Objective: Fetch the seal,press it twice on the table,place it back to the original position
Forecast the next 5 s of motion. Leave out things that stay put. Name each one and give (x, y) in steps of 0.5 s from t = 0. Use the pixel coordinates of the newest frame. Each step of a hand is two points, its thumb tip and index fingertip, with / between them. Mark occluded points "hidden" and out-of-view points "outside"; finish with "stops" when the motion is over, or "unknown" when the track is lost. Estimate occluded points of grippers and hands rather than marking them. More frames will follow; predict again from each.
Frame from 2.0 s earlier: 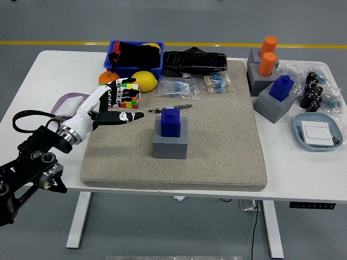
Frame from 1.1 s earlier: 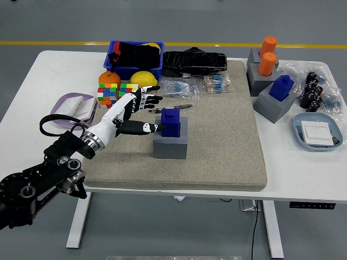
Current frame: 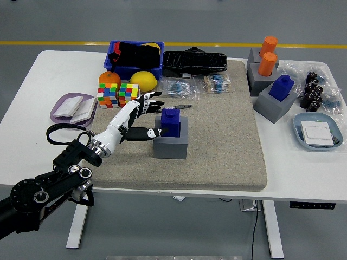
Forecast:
blue square seal: (171, 124) (171, 124) (171, 124) (171, 124) (171, 121) (168, 113) (148, 101) (128, 111) (126, 124) (125, 130) (130, 120)
black and white robot hand: (168, 131)/(161, 93) (173, 131)/(167, 94) (172, 128)/(168, 96) (173, 126)/(170, 98) (174, 123)/(170, 95) (171, 115)/(167, 88) (150, 103)/(144, 76) (131, 111)/(123, 87) (129, 124)/(121, 101) (128, 130)/(120, 108) (132, 122)/(124, 99)

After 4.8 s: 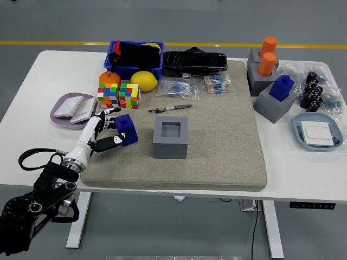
blue square seal: (126, 130) (137, 106) (161, 110) (174, 116) (174, 119) stops
black and white robot hand: (128, 132)/(120, 109) (138, 108)/(131, 83) (162, 114)/(159, 87) (175, 119)/(175, 92) (176, 122)/(177, 95) (174, 123)/(175, 96) (174, 124)/(174, 98) (174, 125)/(175, 98) (175, 124)/(177, 97) stops

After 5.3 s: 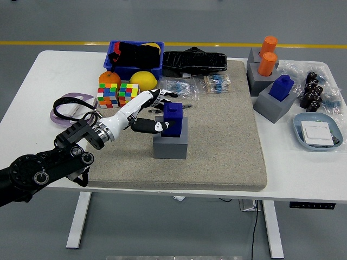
black and white robot hand: (174, 123)/(177, 96) (172, 125)/(176, 98) (172, 127)/(177, 101) (172, 129)/(177, 102) (172, 130)/(177, 103) (171, 135)/(176, 102) (167, 131)/(170, 90) (137, 98)/(129, 60) (87, 70)/(67, 43) (66, 79)/(45, 58) (59, 81)/(37, 61)

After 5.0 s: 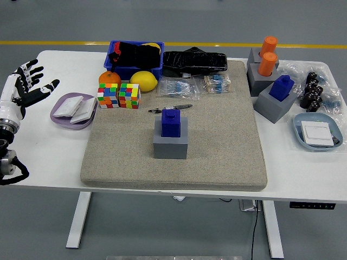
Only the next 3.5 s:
black and white robot hand: (59, 81)/(37, 61) (58, 76)/(38, 55) (59, 71)/(40, 49) (60, 70)/(40, 48) (61, 71)/(43, 49) (63, 71)/(45, 49) (62, 69)/(44, 47) (61, 68)/(44, 47)

